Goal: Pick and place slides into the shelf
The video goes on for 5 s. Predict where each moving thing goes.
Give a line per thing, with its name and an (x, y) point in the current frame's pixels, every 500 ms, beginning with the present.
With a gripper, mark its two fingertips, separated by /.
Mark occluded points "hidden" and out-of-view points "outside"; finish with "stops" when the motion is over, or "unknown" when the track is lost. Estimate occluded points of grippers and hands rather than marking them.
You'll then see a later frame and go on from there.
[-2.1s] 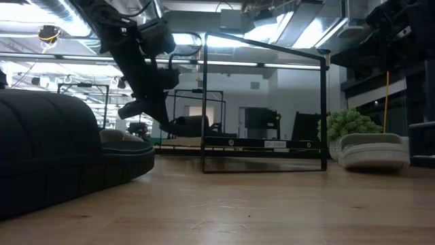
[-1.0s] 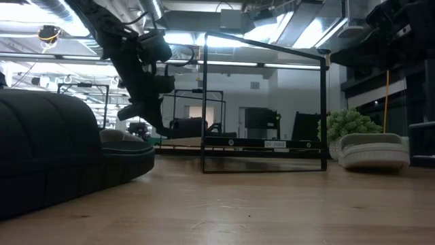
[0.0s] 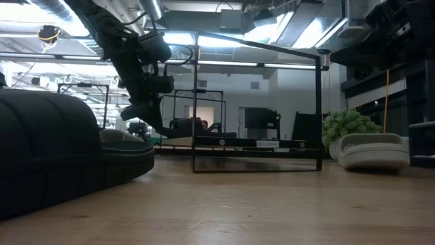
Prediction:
robot's left gripper: (161, 126)/(159, 129) (161, 124)/(159, 128) (166, 93)/(165, 97) (156, 68)/(157, 68) (143, 80)/(140, 79) (121, 59)/(115, 54) (78, 0)/outside outside outside outside outside
robot's right gripper: (332, 62)/(332, 62) (332, 62)/(332, 63) (332, 62)/(332, 63) (333, 68)/(333, 69) (333, 69)/(333, 69) (334, 70)/(334, 71) (334, 70)/(334, 70) (334, 70)/(334, 71) (338, 84)/(338, 84) stops

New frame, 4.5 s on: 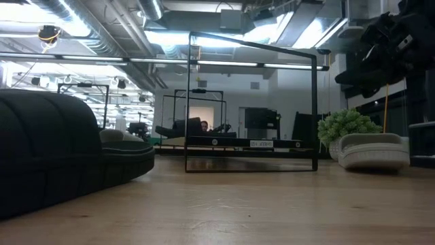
black slide sandal: (54, 154) (61, 154) (67, 154) (68, 153) (64, 153) (60, 153) (60, 153) (60, 153) (63, 153) (66, 153) (65, 149)
robot's right gripper: (338, 84)/(338, 84) (339, 86)/(339, 86) (339, 86)/(339, 86) (339, 86)/(338, 86) (339, 86)/(338, 86) (338, 94)/(338, 94) (334, 85)/(334, 85) (334, 74)/(334, 74) (333, 71)/(333, 71) stops

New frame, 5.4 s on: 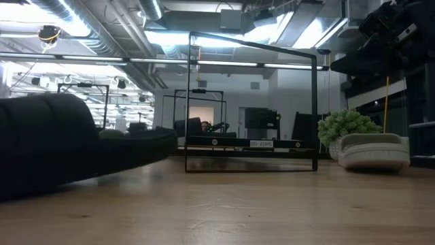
black slide sandal: (61, 144) (46, 73) (80, 58) (112, 64) (138, 40) (170, 37) (193, 51) (207, 87) (211, 113) (207, 124) (206, 125)
robot's left gripper: outside outside outside (51, 47)/(51, 47) outside (129, 19)/(129, 19) (151, 45)/(151, 45) (171, 79)/(171, 79) (174, 103)/(174, 103) (170, 117)/(170, 117) (169, 118)/(169, 119)
robot's right gripper: (333, 70)/(332, 70) (333, 70)/(332, 70) (334, 70)/(334, 70) (335, 71)/(334, 72) (335, 73)/(335, 73) stops

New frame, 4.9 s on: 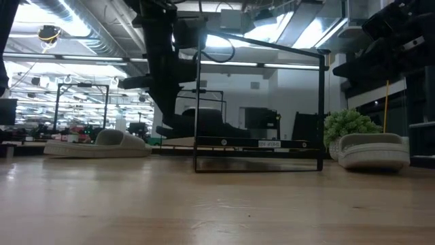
robot's left gripper: (169, 118)/(169, 118) (165, 119)/(165, 119) (164, 121)/(164, 121) (165, 121)/(162, 121) (165, 120)/(161, 121) (168, 119)/(162, 122) (163, 115)/(156, 119) (165, 105)/(160, 110) (182, 91)/(178, 95) (183, 60)/(181, 60) (168, 67)/(164, 66)

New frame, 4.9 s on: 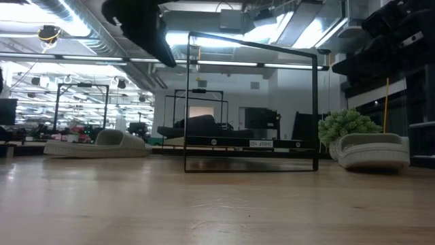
robot's left gripper: (174, 66)/(170, 65) (146, 53)/(142, 50) (141, 68)/(135, 66) stops
robot's right gripper: (335, 72)/(334, 73) (335, 63)/(335, 63) (345, 55)/(345, 55) (363, 74)/(363, 74) (366, 84)/(366, 87) (374, 117)/(373, 116) (379, 138)/(375, 132) (370, 142)/(369, 134) (375, 152)/(375, 144) (374, 150)/(374, 145) (375, 142)/(375, 142)

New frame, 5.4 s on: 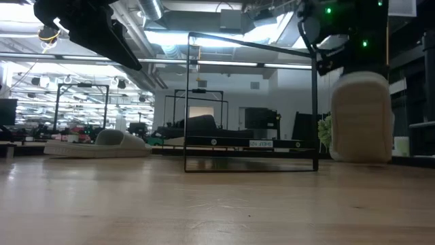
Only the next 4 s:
white slide sandal: (362, 118) (340, 83) (313, 58) (286, 50) (260, 49) (251, 72) (245, 80) (240, 82) (236, 84)
robot's right gripper: (367, 121)/(368, 120) (352, 84)/(352, 84) (321, 62)/(322, 62) (301, 64)/(301, 64) (274, 57)/(275, 57) (264, 77)/(265, 77) (260, 86)/(260, 86) (253, 91)/(254, 91) (251, 92)/(252, 92)

